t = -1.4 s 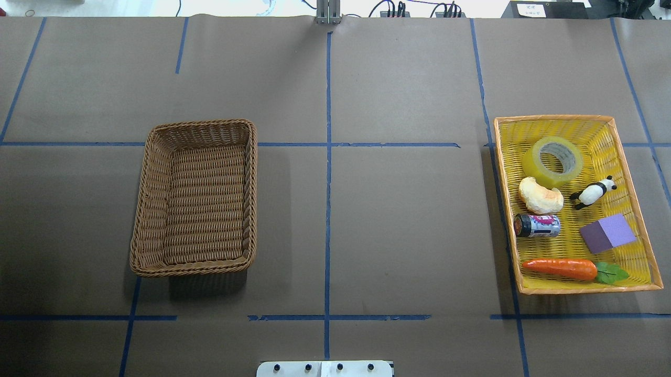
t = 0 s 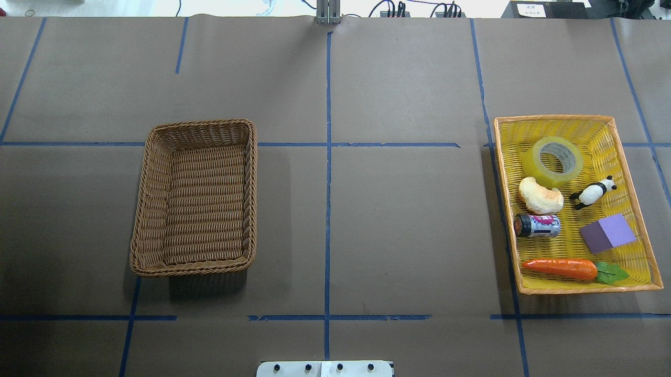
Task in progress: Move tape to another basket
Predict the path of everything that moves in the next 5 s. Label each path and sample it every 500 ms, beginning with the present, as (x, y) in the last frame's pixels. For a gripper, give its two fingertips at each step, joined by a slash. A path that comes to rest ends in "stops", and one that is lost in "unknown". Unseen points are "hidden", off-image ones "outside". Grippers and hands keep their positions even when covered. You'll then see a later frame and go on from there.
yellow tape roll: (553, 161) (553, 161) (553, 161) (553, 161) (553, 161) (553, 161) (553, 161) (543, 143) (534, 125) (517, 108) (452, 110)
robot's right gripper: outside outside (666, 119)/outside (600, 136)/(636, 136) (564, 147)/(599, 146) (554, 158)/(588, 157) (552, 159)/(582, 158) (563, 157)/(571, 157) (562, 135)/(570, 135) (527, 116)/(535, 118) (461, 121)/(468, 125)

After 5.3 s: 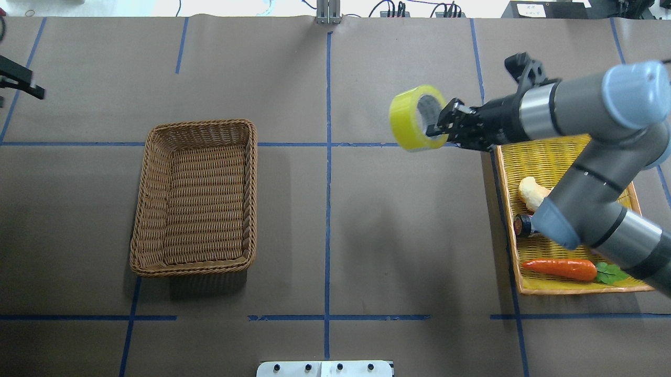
yellow tape roll: (419, 118) (366, 158) (338, 194) (316, 228) (307, 253) (304, 269) (305, 264) (306, 264) (305, 267) (305, 273) (300, 277)
robot's left gripper: (7, 105)/(45, 97) (89, 135)/(117, 118) (128, 150)/(145, 119) (174, 150)/(176, 104) (237, 178)/(232, 122) (253, 200)/(249, 142) (273, 238)/(274, 181) (295, 262)/(300, 206) (304, 272)/(310, 216) (308, 270)/(314, 223) (313, 258)/(315, 244)
robot's right gripper: (426, 134)/(432, 140) (374, 172)/(380, 178) (338, 211)/(342, 217) (321, 240)/(325, 247) (309, 266)/(313, 272) (306, 284)/(310, 289) (310, 273)/(314, 279) (310, 274)/(313, 279) (309, 275)/(312, 280) (307, 277)/(311, 283) (311, 270)/(324, 292)

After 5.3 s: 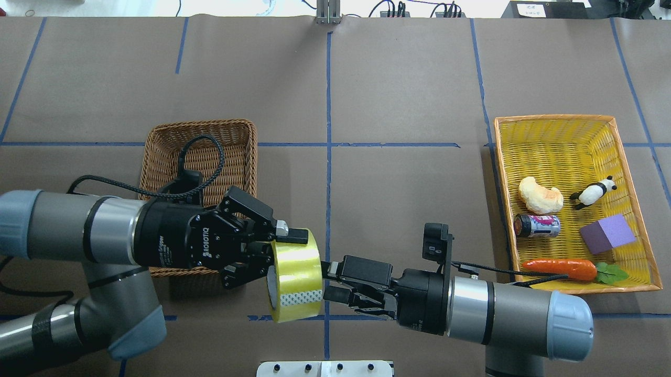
yellow tape roll: (296, 276) (251, 225) (225, 196) (208, 188) (200, 195) stops
robot's left gripper: (306, 250)/(307, 236) (260, 197)/(263, 184) (245, 181)/(251, 172) (227, 176)/(235, 171) (214, 187)/(222, 184) (201, 196)/(223, 191) (167, 178)/(206, 168) (78, 135)/(117, 129) outside/(14, 131) outside outside
robot's right gripper: (312, 269)/(325, 290) (326, 234)/(345, 256) (383, 153)/(415, 174) (448, 127)/(487, 135) (510, 117)/(553, 114) (555, 104)/(598, 101) (606, 106)/(648, 100) outside outside outside outside

